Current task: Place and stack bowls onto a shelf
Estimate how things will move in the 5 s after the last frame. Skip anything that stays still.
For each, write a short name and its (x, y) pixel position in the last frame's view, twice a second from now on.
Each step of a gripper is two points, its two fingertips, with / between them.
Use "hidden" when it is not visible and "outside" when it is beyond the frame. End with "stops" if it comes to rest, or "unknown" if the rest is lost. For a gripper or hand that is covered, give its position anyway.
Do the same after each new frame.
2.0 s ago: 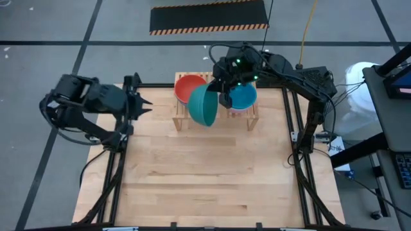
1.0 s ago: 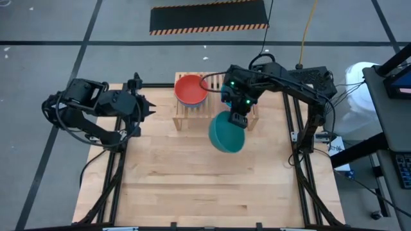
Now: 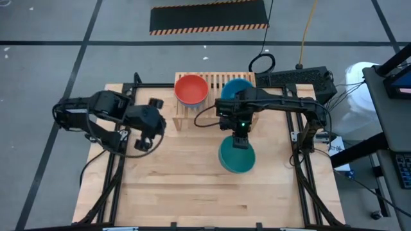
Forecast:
green bowl: (236, 154) (240, 160) (244, 165) (247, 169) (249, 171) (252, 171) (246, 162) (234, 152) (220, 147) (205, 157) (188, 155)
robot's left gripper: (166, 127)/(164, 132) (183, 147)/(181, 152) (196, 164)/(193, 168) (209, 174)/(206, 177) (210, 176)/(206, 179) (202, 163)/(199, 166) (180, 142)/(178, 146) (164, 135)/(163, 140) (146, 125)/(145, 130) (141, 124)/(141, 129) (140, 128)/(139, 133)
robot's right gripper: (237, 144)/(237, 144) (239, 148)/(239, 148) (246, 153)/(246, 153) (248, 156)/(248, 156) (249, 158)/(249, 158) (249, 155)/(249, 155) (246, 147)/(246, 147) (223, 138)/(223, 138) (218, 133)/(218, 133) (205, 144)/(205, 144) (192, 140)/(192, 140)

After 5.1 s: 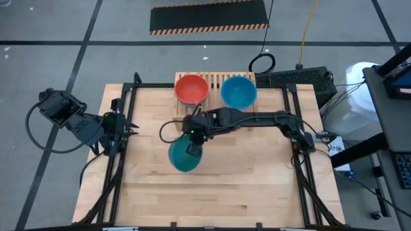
green bowl: (185, 153) (177, 155) (177, 158) (182, 161) (195, 165) (200, 169) (198, 169) (196, 167) stops
robot's left gripper: (140, 129)/(139, 134) (145, 136)/(144, 141) (153, 143)/(152, 148) (161, 160)/(160, 165) (166, 169)/(164, 173) (174, 173)/(171, 176) (178, 176)/(175, 179) (178, 175)/(177, 179) (177, 166)/(178, 170) (178, 160)/(181, 162) (182, 163)/(185, 165)
robot's right gripper: (191, 139)/(191, 139) (186, 139)/(186, 139) (182, 140)/(182, 140) (188, 145)/(188, 145) (201, 149)/(201, 149) (203, 154)/(203, 154) (207, 165)/(207, 165) (204, 156)/(204, 156) stops

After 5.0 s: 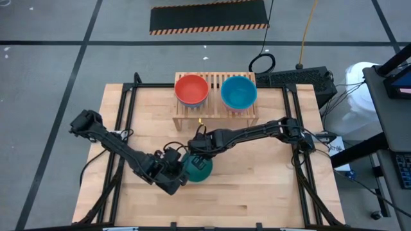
green bowl: (196, 166) (195, 165) (194, 167) (194, 167) (192, 168) (190, 170) (188, 172) (186, 175) (180, 166) (174, 157) (177, 142)
robot's left gripper: (182, 163)/(185, 165) (179, 160)/(182, 163) (180, 160)/(183, 162) (179, 160)/(180, 160) (179, 159)/(179, 160) (179, 159)/(179, 160) (179, 160)/(179, 160) (176, 161)/(176, 161) (168, 154)/(168, 154) (164, 145)/(164, 145) (169, 128)/(169, 129)
robot's right gripper: (204, 154)/(204, 154) (203, 155)/(203, 155) (203, 156)/(203, 156) (203, 158)/(203, 158) (201, 161)/(202, 160) (199, 168)/(199, 161) (200, 169)/(200, 161) (209, 163)/(209, 156) (222, 152)/(221, 144) (233, 149)/(232, 140) (238, 147)/(238, 144)

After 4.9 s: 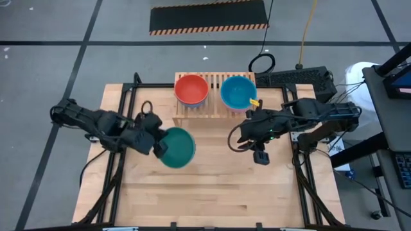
green bowl: (176, 148) (180, 119) (186, 94) (187, 86) (188, 83) (189, 85) stops
robot's left gripper: (169, 133)/(169, 134) (171, 106)/(171, 106) (177, 82)/(177, 82) (177, 70)/(177, 70) (180, 73)/(180, 73) (180, 74)/(181, 74) stops

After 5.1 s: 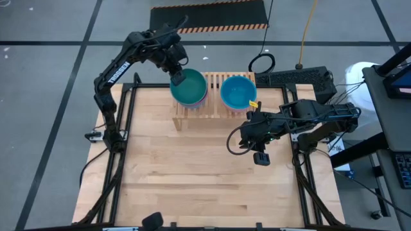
robot's left gripper: (182, 72)/(183, 74) (183, 72)/(184, 74) (183, 73)/(183, 74) (184, 71)/(185, 73) (184, 71)/(185, 73) (177, 64)/(178, 67) (163, 65)/(164, 68) (177, 65)/(177, 68) (181, 67)/(182, 70) (182, 65)/(183, 68) (187, 67)/(188, 70)
robot's right gripper: (240, 146)/(240, 144) (240, 146)/(240, 144) (240, 147)/(240, 144) (240, 147)/(240, 144) (238, 144)/(237, 142) (228, 130)/(228, 128) (208, 102)/(208, 100) (211, 96)/(211, 94) stops

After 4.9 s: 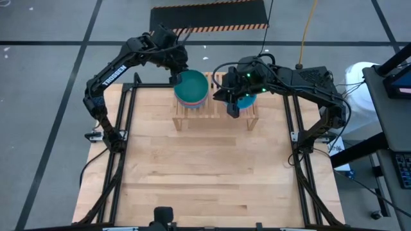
robot's left gripper: (187, 67)/(187, 70) (189, 69)/(189, 72) (190, 71)/(191, 74) (182, 66)/(183, 69) (156, 73)/(156, 76) (125, 82)/(126, 86) (102, 92)/(103, 96) (92, 95)/(93, 99) (91, 96)/(92, 100) (88, 106)/(89, 110) (88, 120)/(89, 124)
robot's right gripper: (214, 98)/(214, 96) (214, 98)/(214, 96) (215, 99)/(215, 97) (225, 100)/(225, 98) (253, 103)/(252, 100) (277, 109)/(276, 106) (291, 112)/(290, 109) (310, 114)/(309, 111) (315, 119)/(315, 117) (301, 126)/(300, 124) (283, 131)/(282, 129)

